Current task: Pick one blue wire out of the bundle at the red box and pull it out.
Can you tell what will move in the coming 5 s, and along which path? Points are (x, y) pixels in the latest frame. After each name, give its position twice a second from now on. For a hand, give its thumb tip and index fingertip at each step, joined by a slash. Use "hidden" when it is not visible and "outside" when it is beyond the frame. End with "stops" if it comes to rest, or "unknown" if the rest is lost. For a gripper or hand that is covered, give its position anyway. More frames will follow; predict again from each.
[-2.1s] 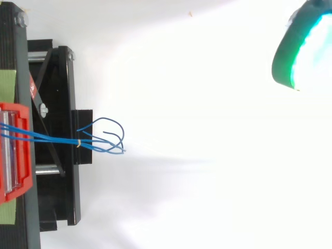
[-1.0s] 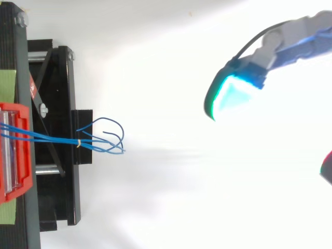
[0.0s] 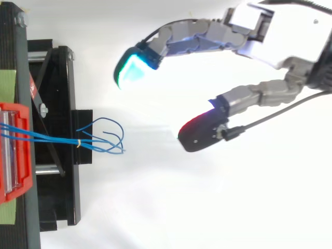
blue wire: (73, 141) (73, 141) (73, 141) (75, 145) (83, 145) (89, 143) (90, 142) (89, 142) (88, 142) (89, 141) (90, 138)
bundle of blue wires: (73, 139) (73, 139) (73, 139) (75, 144) (82, 146) (87, 144) (88, 143) (87, 143) (87, 142) (87, 141) (88, 139)
robot hand with glowing fingertips: (180, 132)/(125, 85) (149, 147)/(104, 105) (119, 161)/(84, 126) (101, 178)/(76, 148) (91, 179)/(77, 156) (86, 172)/(77, 155) (84, 169)/(78, 154) (82, 166)/(79, 154) (82, 163)/(81, 154) (82, 162)/(83, 153) (85, 160)/(87, 150)

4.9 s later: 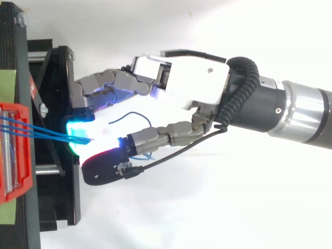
blue wire: (89, 140) (93, 132) (96, 125) (99, 120) (99, 120) (99, 124) stops
bundle of blue wires: (87, 140) (91, 134) (94, 128) (96, 125) (96, 125) (96, 128) (96, 133) stops
robot hand with glowing fingertips: (83, 161)/(84, 152) (92, 153)/(97, 144) (100, 145)/(109, 136) (104, 138)/(117, 130) (102, 128)/(117, 129) (102, 125)/(116, 129) (105, 137)/(116, 132) (108, 143)/(115, 132) (111, 148)/(115, 133) (107, 138)/(115, 131) (102, 128)/(115, 129)

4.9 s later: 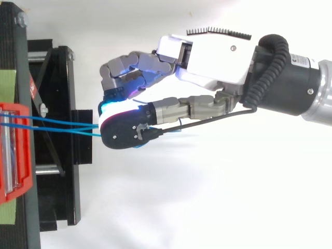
robot hand with glowing fingertips: (102, 127)/(115, 128) (104, 133)/(115, 131) (104, 134)/(114, 131) (105, 139)/(114, 131) (107, 142)/(113, 132) (107, 142)/(113, 132) (105, 143)/(112, 131) (104, 142)/(109, 133) (110, 149)/(110, 133) (109, 150)/(111, 132) (103, 140)/(111, 131)

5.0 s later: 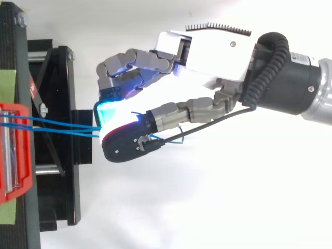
bundle of blue wires: (93, 133) (93, 133) (93, 134) (92, 135) (90, 134) (89, 134) (84, 135) (78, 136) stops
robot hand with glowing fingertips: (103, 140)/(111, 131) (102, 139)/(111, 130) (102, 140)/(115, 130) (94, 143)/(108, 132) (96, 143)/(104, 132) (98, 143)/(99, 131) (95, 137)/(100, 130) (91, 131)/(102, 129) (89, 128)/(102, 129) (93, 138)/(103, 131) (98, 149)/(104, 132)

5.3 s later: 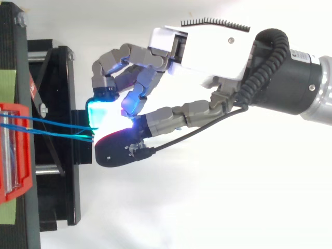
blue wire: (102, 128) (102, 128) (103, 128) (109, 129) (120, 119) (123, 109) (123, 111) (125, 113) stops
robot hand with glowing fingertips: (96, 144)/(104, 131) (94, 142)/(101, 132) (92, 143)/(98, 132) (99, 145)/(105, 131) (126, 136)/(131, 121) (132, 126)/(139, 111) (131, 129)/(139, 113) stops

